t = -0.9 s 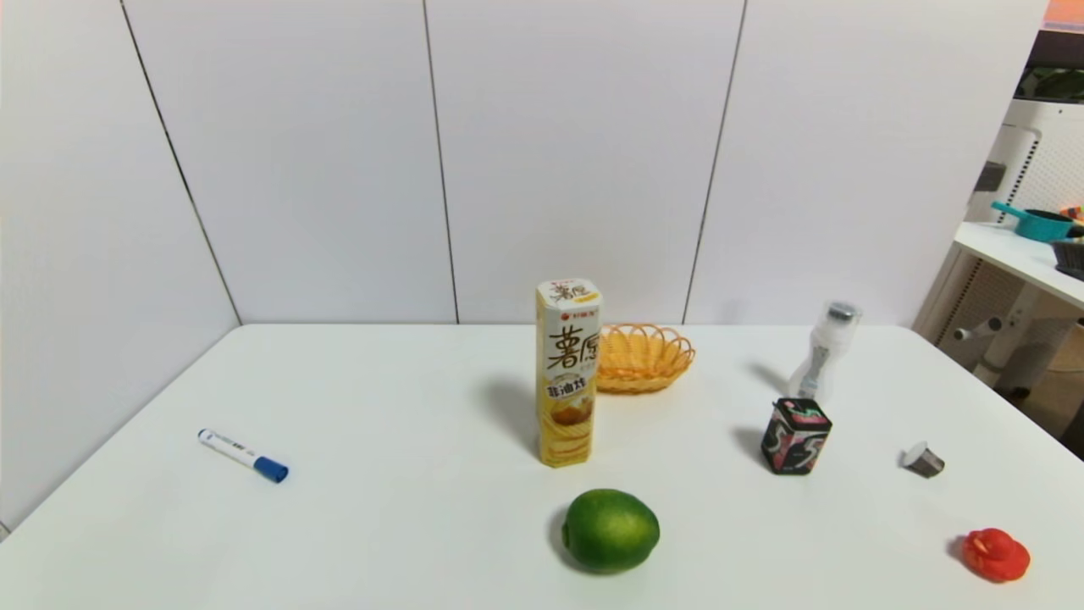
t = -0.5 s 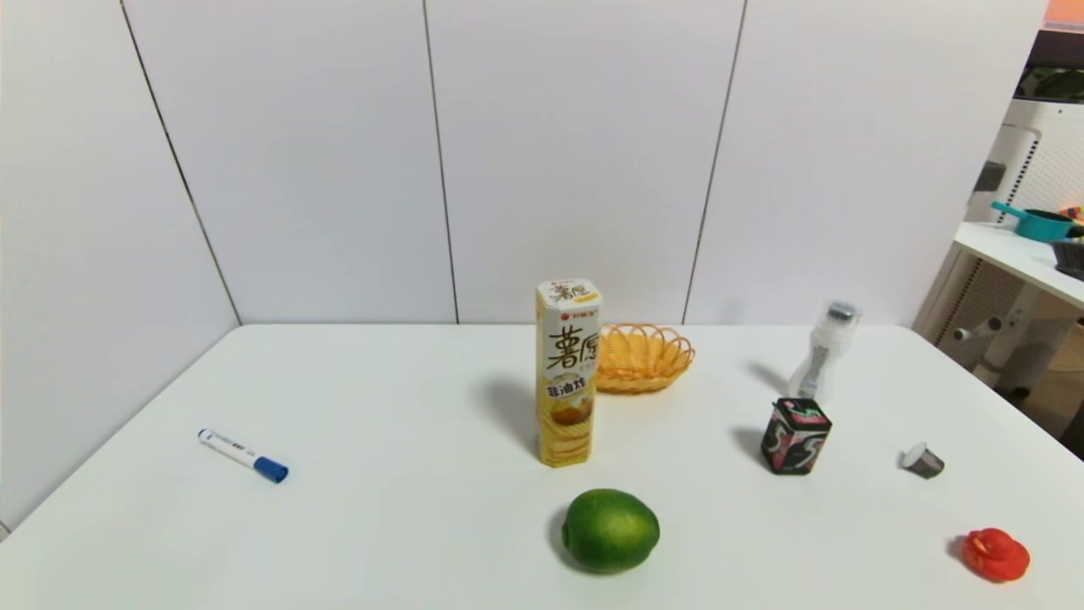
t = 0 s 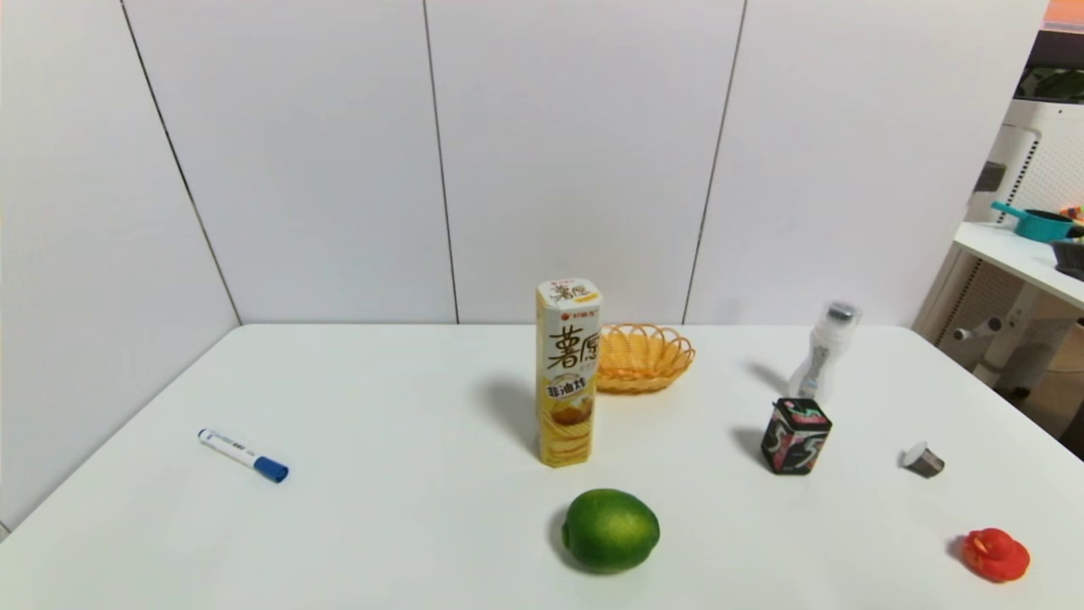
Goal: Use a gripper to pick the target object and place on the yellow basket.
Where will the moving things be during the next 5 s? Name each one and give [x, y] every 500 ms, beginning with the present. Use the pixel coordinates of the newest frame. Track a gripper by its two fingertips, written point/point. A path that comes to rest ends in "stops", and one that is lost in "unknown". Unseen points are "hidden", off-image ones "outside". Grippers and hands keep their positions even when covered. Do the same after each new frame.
robot's right gripper: outside [967, 49]/[1038, 48] [571, 128]/[649, 115] [526, 223]/[615, 227] [527, 276]/[610, 281] [518, 301]/[599, 297] [516, 324]/[596, 317] [520, 348]/[596, 338] [524, 363]/[599, 353] [541, 368]/[586, 361] [548, 347]/[584, 343]

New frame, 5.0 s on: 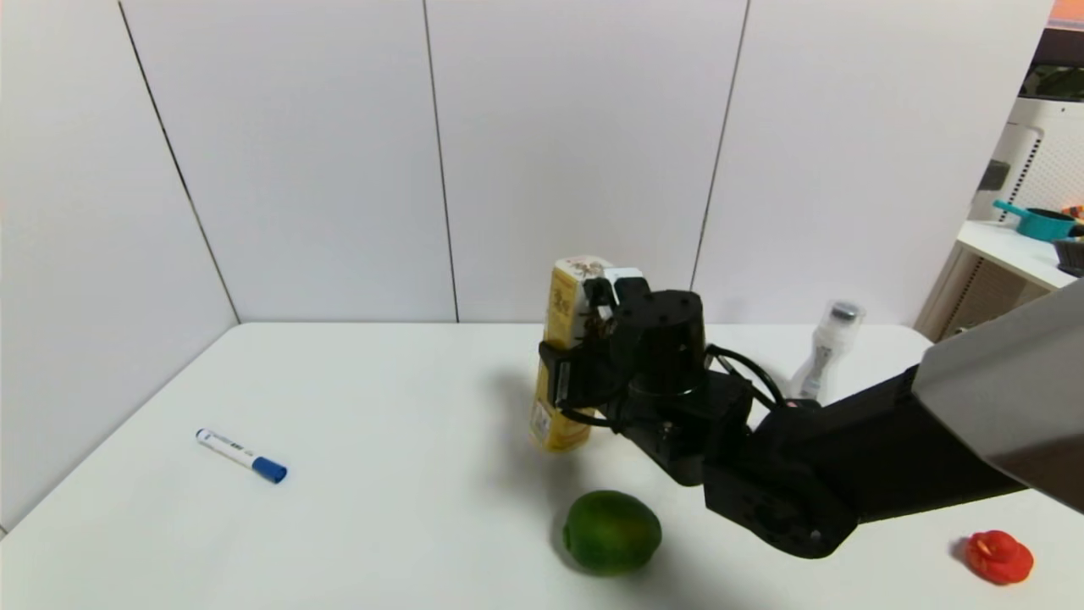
yellow potato chip box: [572, 354] [592, 234] [613, 236] [628, 265] [642, 295] stops
robot's right gripper: [548, 347]/[584, 343] [563, 230]/[599, 227] [587, 237]/[617, 231] [616, 274]/[641, 267] [613, 285]/[650, 275] [613, 266]/[662, 254] [657, 217]/[718, 204] [872, 284]/[924, 249] [1031, 583]/outside outside outside

